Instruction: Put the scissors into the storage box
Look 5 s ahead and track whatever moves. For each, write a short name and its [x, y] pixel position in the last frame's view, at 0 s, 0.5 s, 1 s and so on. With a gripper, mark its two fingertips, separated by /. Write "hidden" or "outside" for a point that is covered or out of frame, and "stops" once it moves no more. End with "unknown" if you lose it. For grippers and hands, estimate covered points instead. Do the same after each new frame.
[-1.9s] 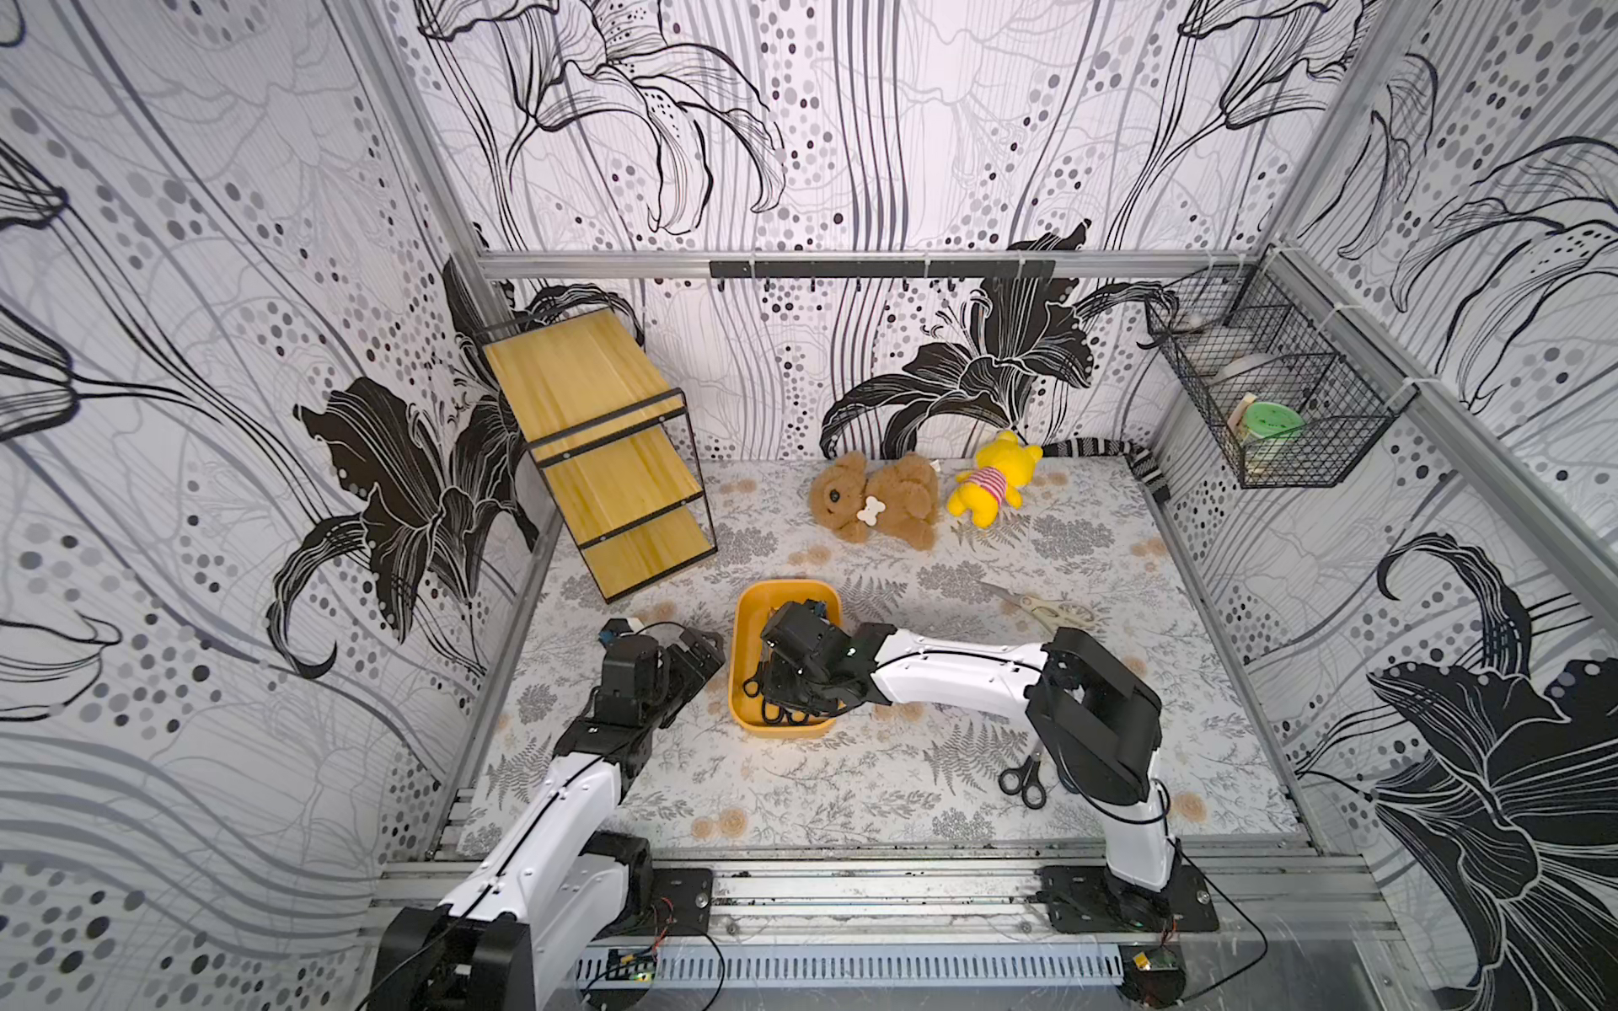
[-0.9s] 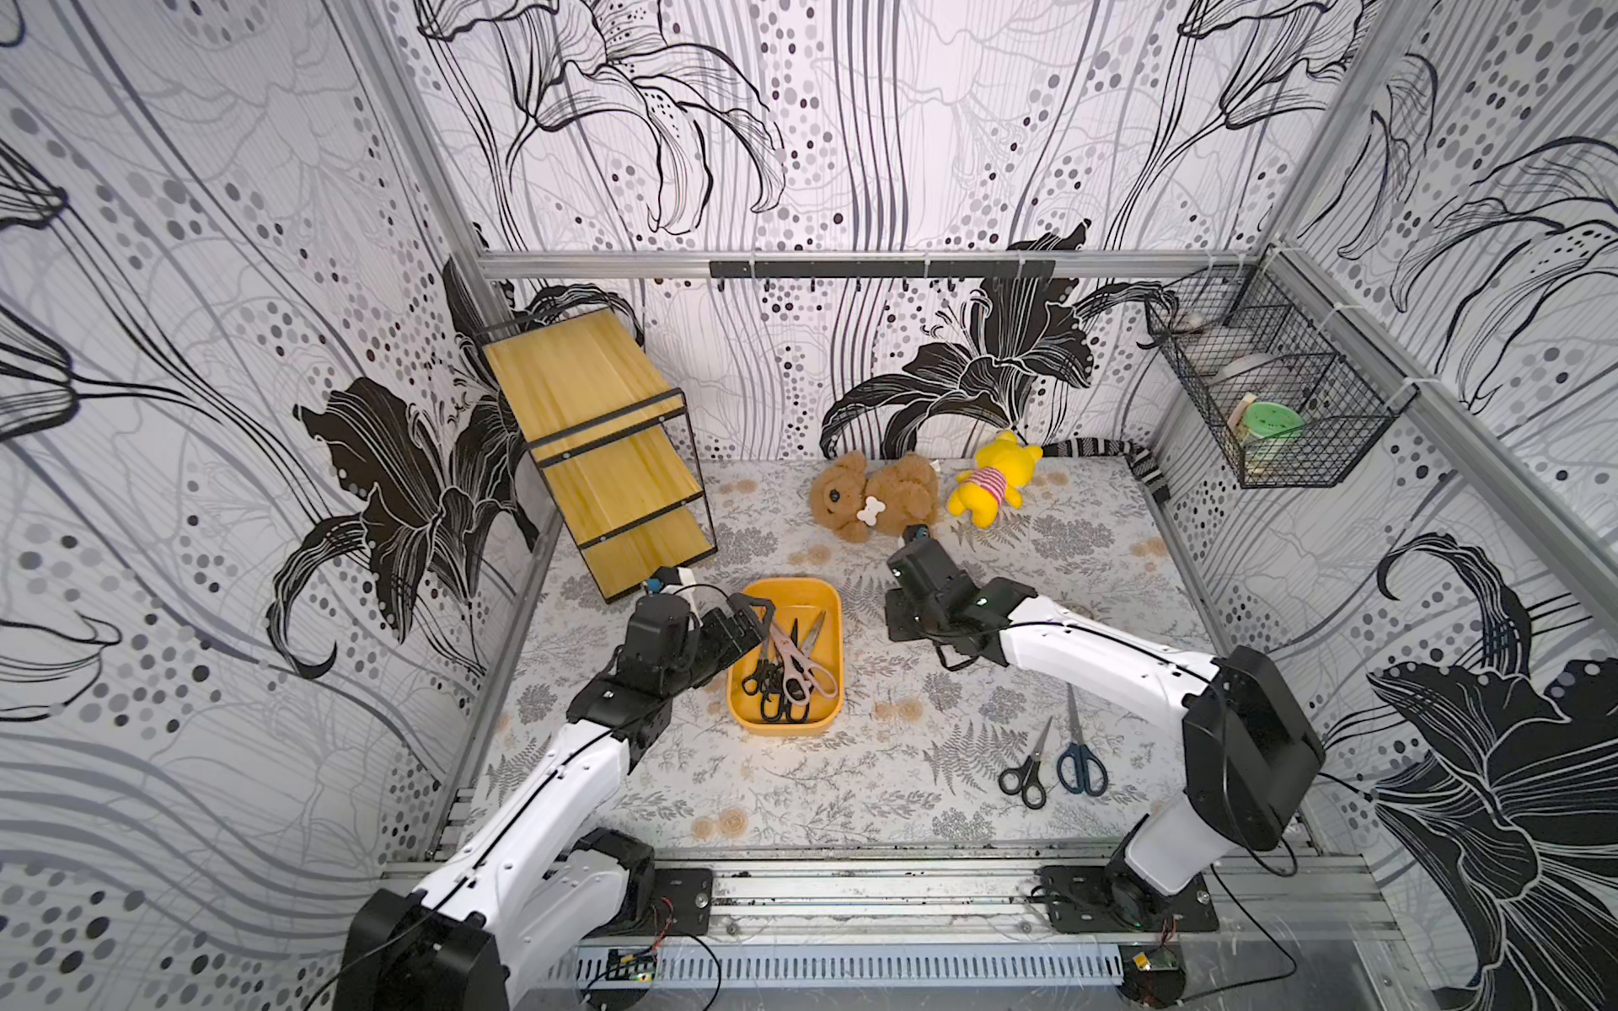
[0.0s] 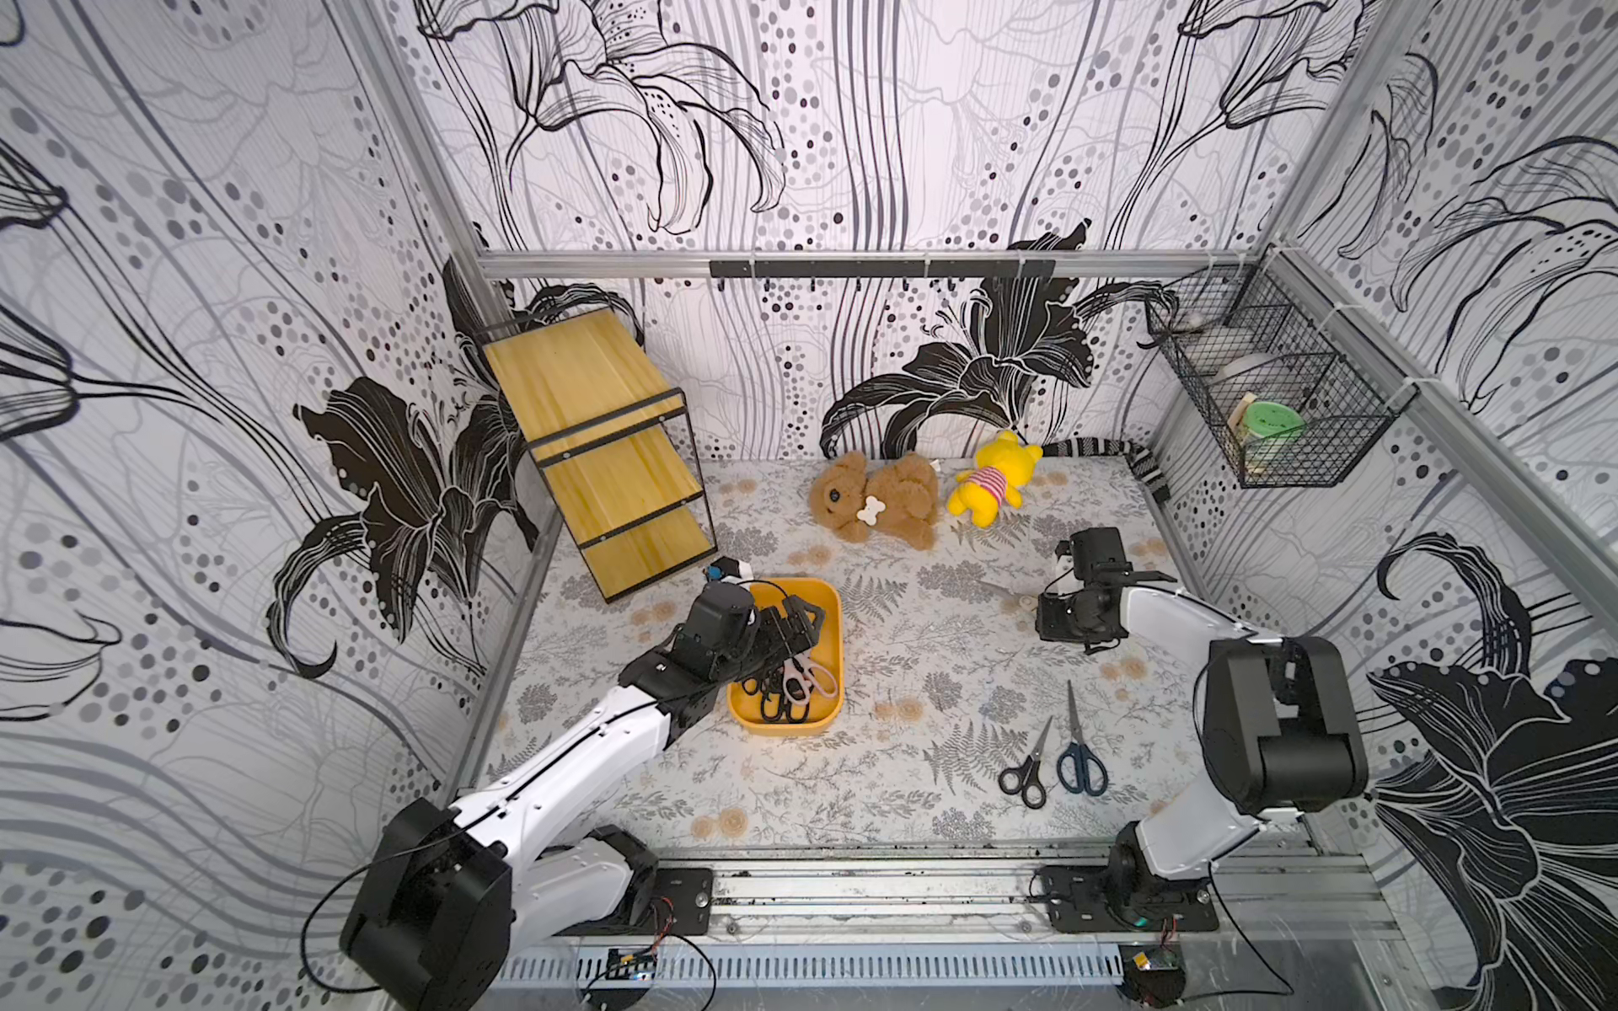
cream-handled scissors: [1047, 614] [1047, 614] [1046, 614] [1040, 614] [1036, 612] [1024, 607] [901, 599] [827, 594] hidden hidden [761, 677]
robot's left gripper: [771, 639]/[820, 615] [768, 642]/[817, 617] [769, 642]/[817, 617] [769, 643]/[817, 617] [768, 643]/[817, 617] [763, 642]/[812, 616] [738, 643]/[785, 613] [712, 651]/[754, 616] [680, 654]/[720, 613] stops
robot's right gripper: [1037, 626]/[1060, 627] [1036, 629]/[1059, 630] [1023, 634]/[1045, 637] [1003, 644]/[1018, 645] [1013, 645]/[1016, 645] [1004, 645]/[1007, 645] [923, 629]/[925, 629] [785, 662]/[788, 661] [780, 679]/[783, 679] [766, 684]/[776, 684] [750, 662]/[767, 662]

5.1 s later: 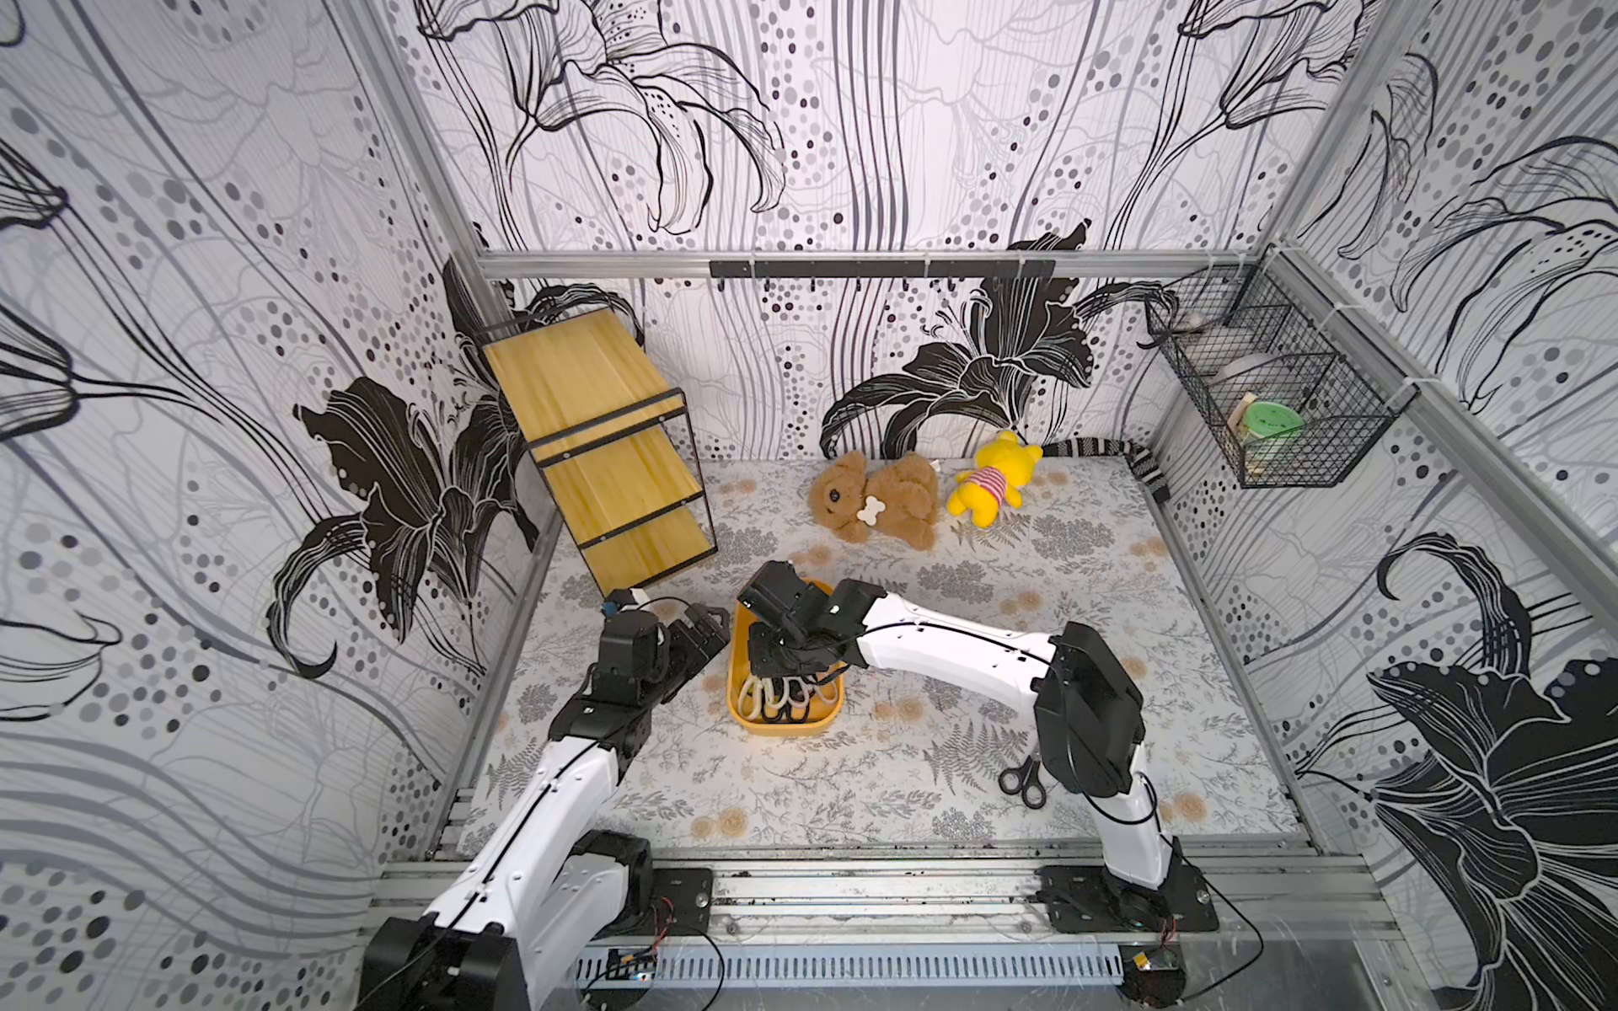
robot's left gripper: [688, 654]/[727, 614] [728, 631]/[775, 605] [768, 647]/[821, 630] [763, 647]/[816, 629] [759, 650]/[813, 632] [755, 651]/[810, 633] [751, 651]/[806, 633] [749, 656]/[804, 637] [748, 657]/[803, 639] [743, 654]/[799, 635] [700, 653]/[751, 624]
robot's right gripper: [758, 657]/[775, 656] [879, 648]/[896, 649] [968, 725]/[984, 727] [993, 760]/[1006, 763] [997, 766]/[1011, 772] [996, 771]/[1011, 777] [993, 767]/[1007, 773] [995, 768]/[1009, 774] [1002, 777]/[1013, 782] [999, 766]/[1004, 768] [888, 642]/[892, 643]

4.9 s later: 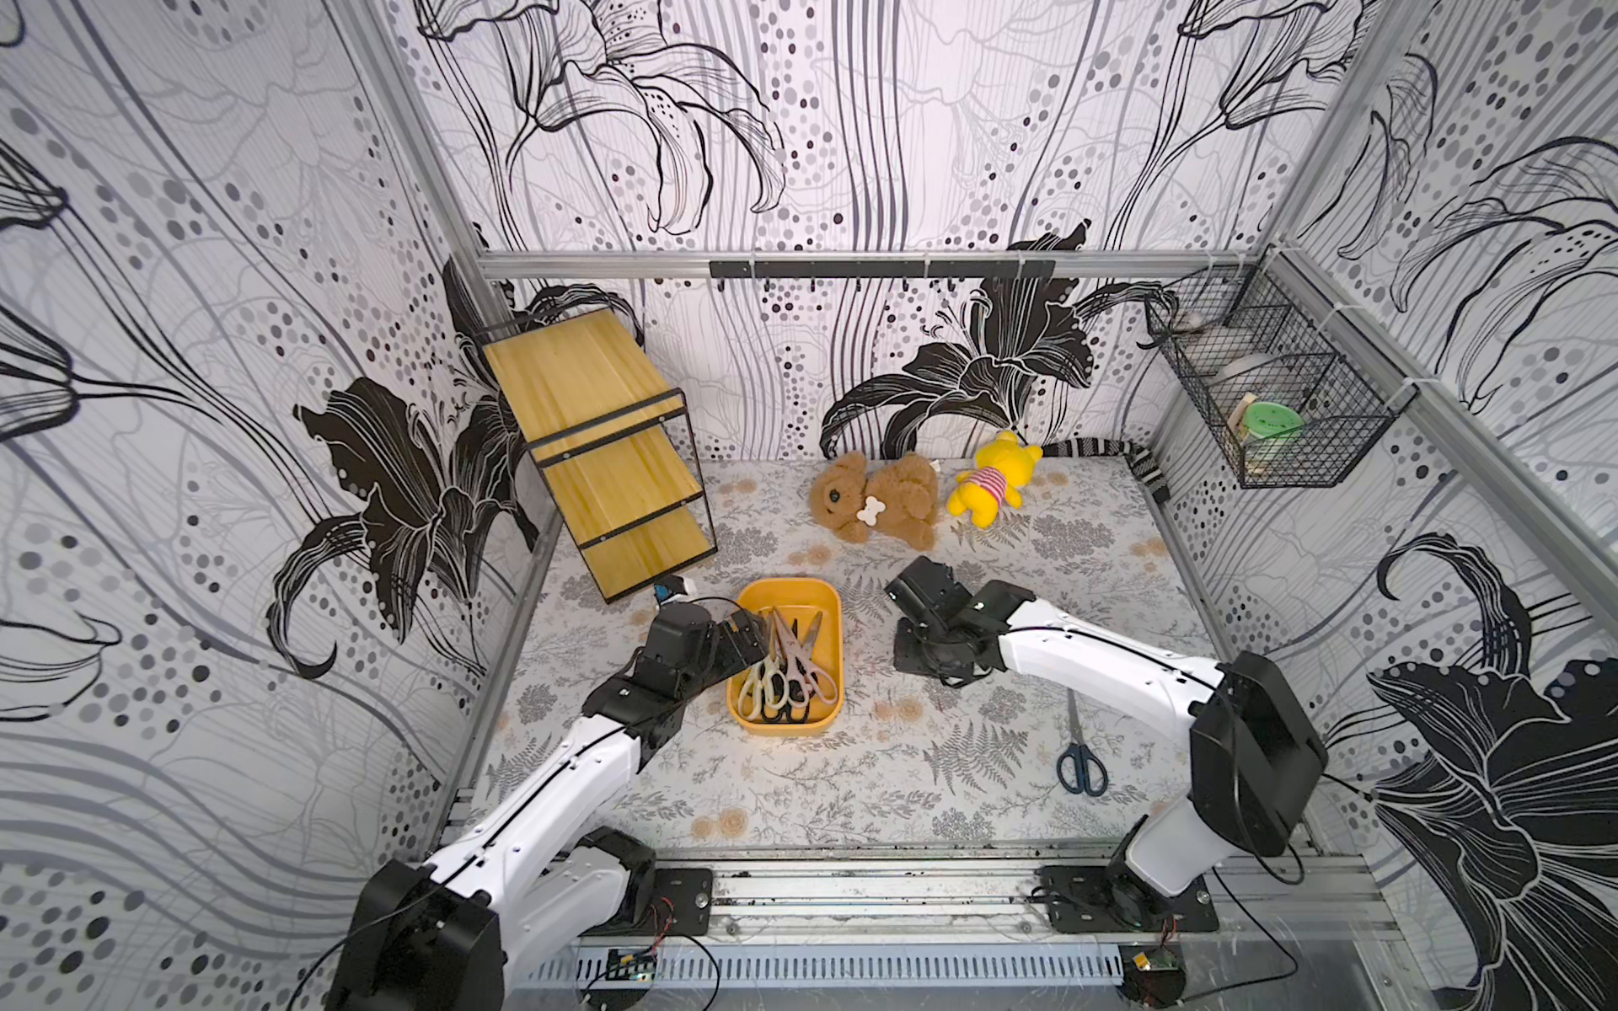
robot's left gripper: [711, 650]/[763, 624] [684, 662]/[730, 627] [685, 661]/[729, 626] [684, 662]/[728, 626] [688, 662]/[731, 627] [729, 641]/[775, 616] [779, 648]/[835, 636] [775, 648]/[832, 636] stops
robot's right gripper: [912, 659]/[916, 660] [796, 648]/[800, 648] [795, 680]/[799, 680] [790, 678]/[804, 680] [806, 652]/[821, 653] [931, 654]/[946, 656] [1046, 725]/[1061, 730] [1051, 750]/[1066, 756] stops

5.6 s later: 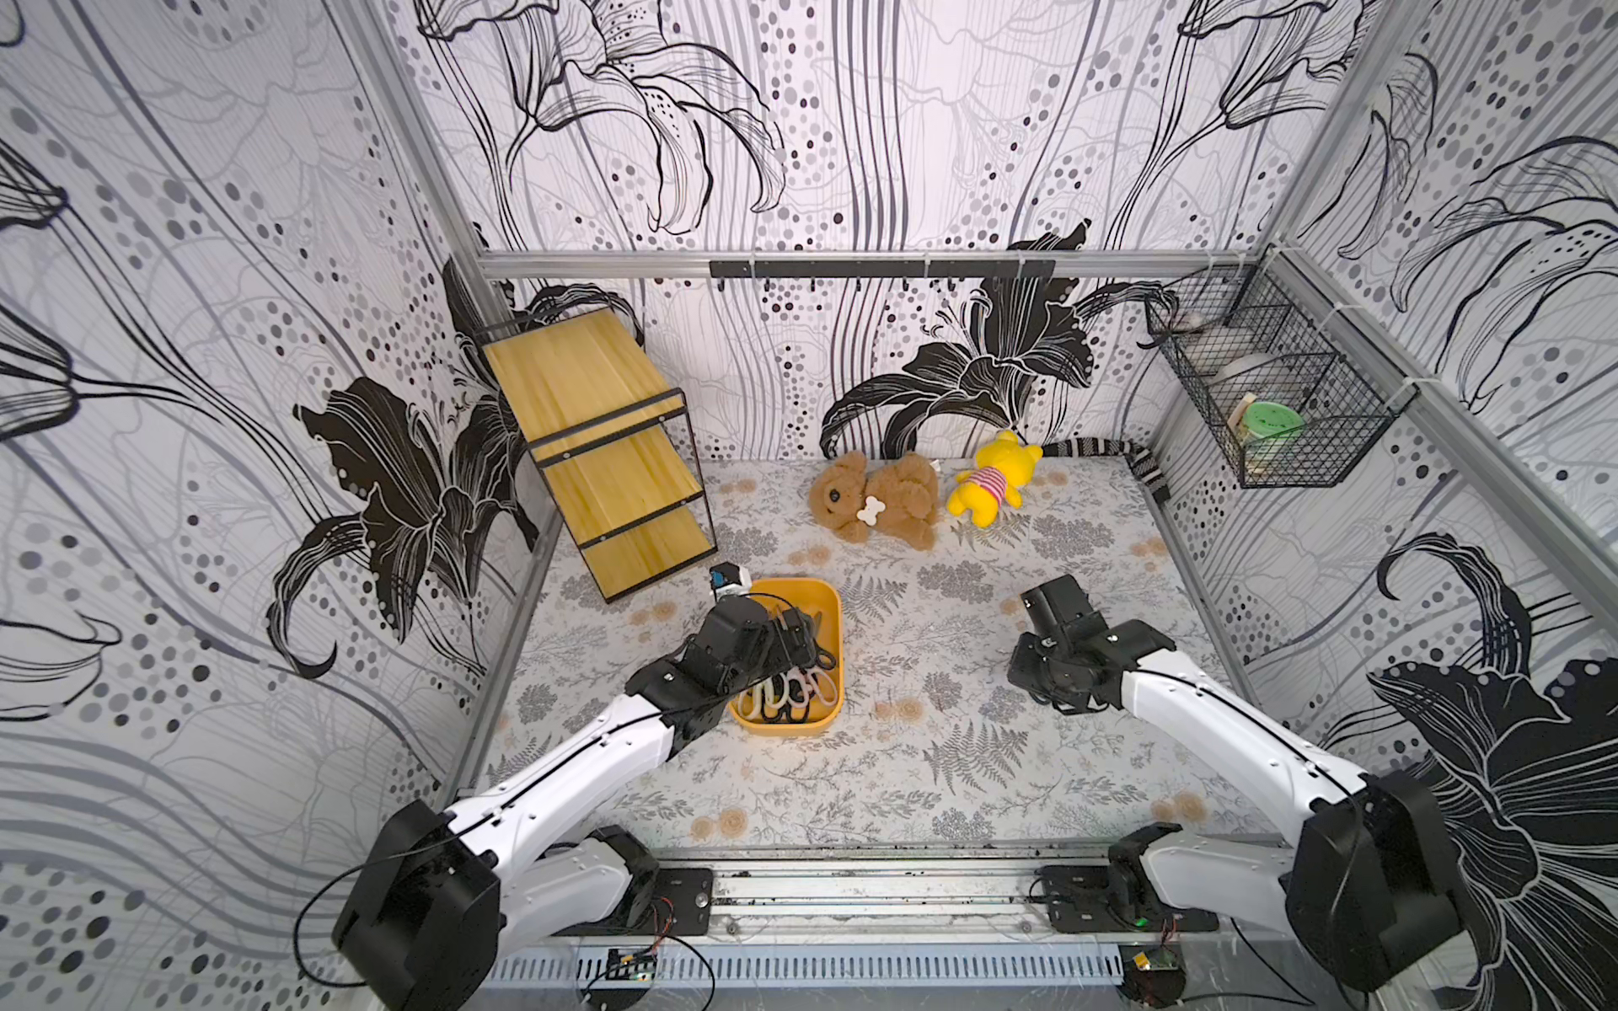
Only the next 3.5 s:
robot's left gripper: [750, 640]/[808, 622] [695, 654]/[741, 619] [683, 653]/[726, 615] [679, 659]/[723, 621] [677, 658]/[720, 621] [653, 633]/[703, 601] [625, 602]/[686, 584] [624, 595]/[686, 580]
robot's right gripper: [1024, 675]/[1028, 677] [891, 618]/[895, 618] [795, 664]/[799, 664] [787, 678]/[791, 679] [778, 673]/[797, 676] [848, 598]/[870, 594] [1054, 599]/[1075, 599] [1044, 605]/[1085, 601]

